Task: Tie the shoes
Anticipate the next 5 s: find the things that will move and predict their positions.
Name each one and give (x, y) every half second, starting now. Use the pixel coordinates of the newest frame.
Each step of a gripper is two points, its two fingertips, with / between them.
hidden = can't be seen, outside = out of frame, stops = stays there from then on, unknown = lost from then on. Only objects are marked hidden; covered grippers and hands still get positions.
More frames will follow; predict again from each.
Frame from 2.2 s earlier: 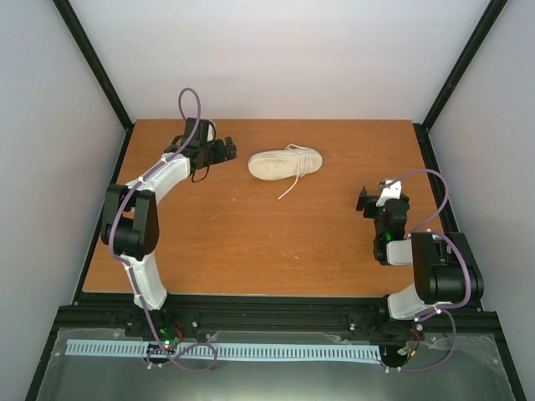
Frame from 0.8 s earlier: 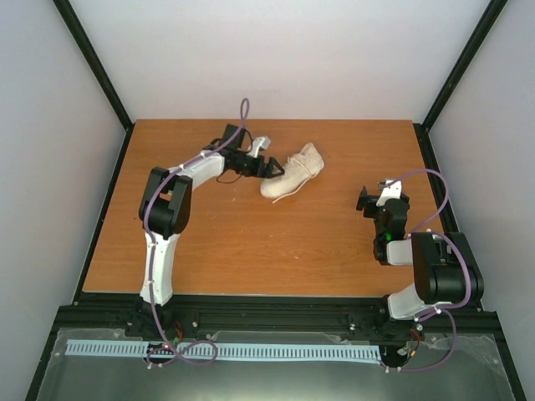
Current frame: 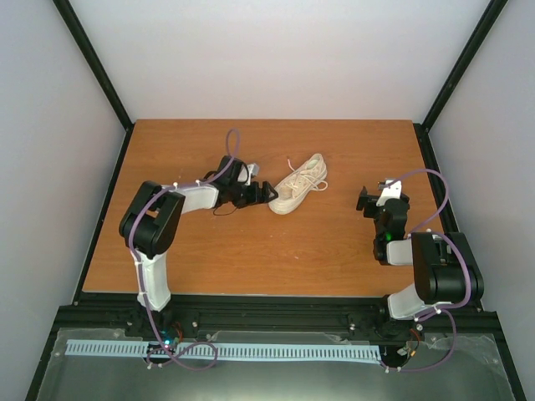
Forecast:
beige sneaker: (298, 184) (298, 184) (301, 184) (299, 197) (292, 210) (288, 210) (291, 208) (296, 205) (289, 204) (283, 204) (283, 204)
white shoelace: (307, 178) (307, 178) (309, 179) (306, 192) (297, 204) (293, 203) (295, 203) (300, 202) (294, 203) (286, 203) (283, 203)
robot's left gripper: (258, 200)/(278, 196) (271, 203)/(285, 196) (274, 199)/(284, 195) (268, 209)/(276, 211) (253, 212)/(269, 218) (240, 235)/(257, 232) (277, 248)/(295, 247) (286, 236)/(307, 235) (265, 206)/(288, 204) (250, 207)/(273, 211) (238, 224)/(261, 228)
robot's right gripper: (363, 188)/(394, 190) (363, 188)/(394, 190) (375, 166)/(409, 172) (340, 163)/(366, 161) (304, 191)/(322, 188) (288, 230)/(307, 224) (297, 170)/(323, 169) (291, 177)/(311, 176) (295, 224)/(313, 226) (299, 212)/(322, 211) (288, 209)/(309, 210)

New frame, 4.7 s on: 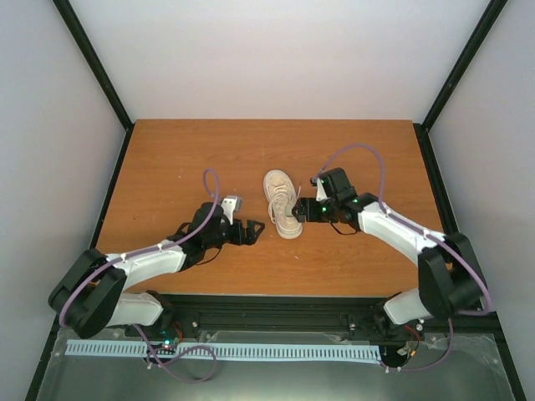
beige sneaker: (283, 204) (283, 204) (280, 205) (261, 174) (275, 190) (300, 213) (304, 217) stops
white shoelace: (283, 203) (283, 203) (279, 203) (256, 179) (260, 202) (276, 220) (279, 223) stops
robot's left gripper: (241, 222)/(264, 225) (241, 225)/(264, 229) (249, 220)/(271, 224) (211, 175)/(239, 180) (210, 186)/(239, 191) (215, 207)/(244, 210) (196, 199)/(222, 194) (159, 177)/(190, 170) (143, 186)/(177, 180) stops
robot's right gripper: (293, 212)/(315, 212) (289, 212)/(308, 212) (294, 211)/(296, 211) (278, 170)/(279, 170) (294, 210)/(295, 210) (308, 222)/(317, 223) (293, 213)/(318, 208) (247, 225)/(262, 210) (236, 236)/(247, 221) (229, 248)/(235, 235) (230, 240)/(230, 240)

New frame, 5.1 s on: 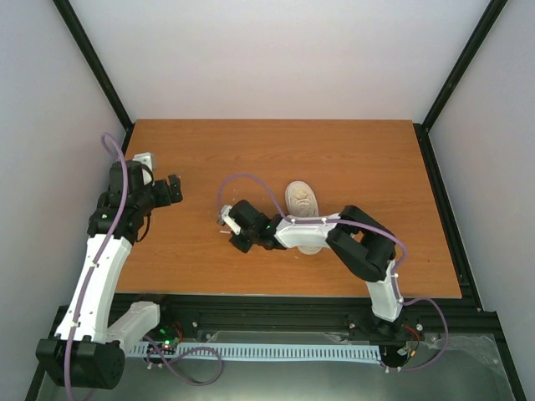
white shoelace: (281, 221) (300, 204) (310, 202) (310, 202) (310, 202) (310, 204) (310, 206) (309, 207) (308, 207) stops
robot's left gripper: (145, 187)/(178, 181) (226, 195)/(252, 197) (280, 224)/(304, 229) (286, 208)/(307, 215) (315, 194)/(328, 203) (318, 197)/(326, 203) (299, 213)/(311, 222) (294, 215)/(297, 217) (279, 217)/(289, 221) (296, 221)/(300, 223) (284, 217)/(284, 217)
robot's right gripper: (234, 232)/(234, 232) (307, 173)/(308, 173) (341, 181)/(341, 181) (339, 182)/(340, 182) (336, 178)/(337, 178) (337, 179)/(337, 179) (347, 196)/(357, 199) (344, 197)/(358, 202) (326, 207)/(342, 212) (309, 222)/(323, 226) (319, 211)/(337, 216)

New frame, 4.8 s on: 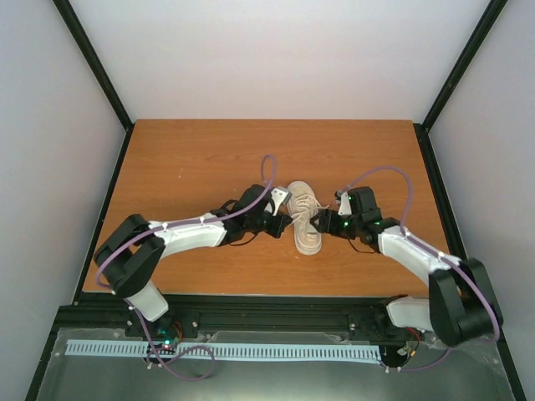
robot's left gripper: (290, 219)/(290, 219) (281, 219)/(281, 219) (282, 219)/(282, 219) (283, 220)/(283, 220) (278, 218)/(284, 220) (296, 204)/(309, 214) (313, 204)/(320, 211) (304, 202)/(304, 202) (291, 202)/(291, 202) stops
robot's right gripper: (311, 221)/(327, 225) (317, 209)/(335, 216) (309, 203)/(321, 213) (308, 206)/(314, 212) (316, 198)/(316, 198) (321, 182)/(322, 182) (325, 170)/(325, 170) (310, 161)/(310, 161) (292, 172)/(314, 173) (326, 214)/(342, 217) (308, 216)/(324, 218)

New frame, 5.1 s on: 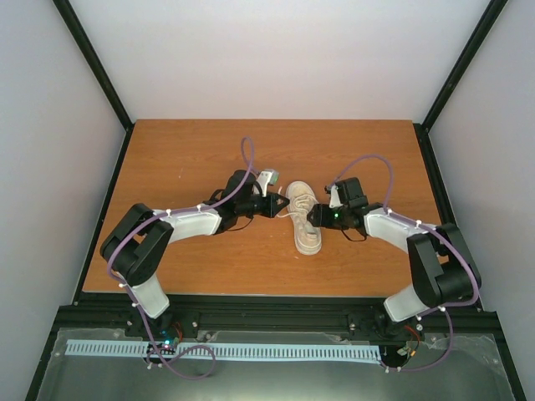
beige sneaker: (304, 217) (293, 221) (287, 244) (285, 249) stops
white shoelace: (302, 209) (292, 211) (284, 230) (282, 234) (282, 234) (282, 234) (285, 233) (289, 231) (299, 223) (297, 221) (295, 219)
robot's left gripper: (288, 201)/(288, 201) (286, 198)/(286, 198) (276, 209)/(276, 209) (266, 221)/(266, 221) (265, 221)/(265, 221) (265, 221)/(265, 221) (265, 222)/(265, 222) (275, 220)/(277, 222) (285, 213)/(289, 216) (284, 219)/(289, 225) (291, 218)/(298, 225)
robot's right gripper: (307, 217)/(323, 219) (304, 224)/(305, 225) (297, 251)/(298, 252) (303, 222)/(327, 232) (310, 211)/(332, 222) (312, 215)/(329, 221) (320, 218)/(321, 218) (340, 197)/(341, 198) (356, 164)/(357, 164) (337, 166)/(338, 166) (328, 155)/(329, 156)

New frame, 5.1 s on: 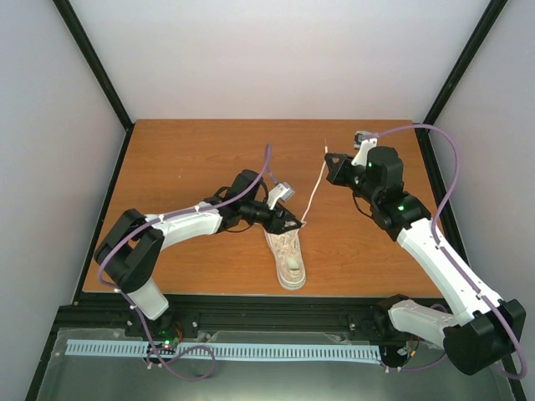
white shoelace: (295, 219) (295, 219) (291, 223) (286, 232) stops
robot's left gripper: (295, 219)/(301, 226) (301, 225)/(304, 228) (298, 228)/(298, 228) (290, 228)/(291, 228) stops
robot's right gripper: (327, 156)/(327, 156) (325, 156)/(326, 156) (305, 153)/(305, 153) (285, 175)/(308, 177) (289, 205)/(297, 194) (280, 223)/(284, 214) (279, 235)/(283, 227) (281, 237)/(290, 226) (283, 238)/(298, 227) (282, 237)/(295, 227) (283, 231)/(292, 225)

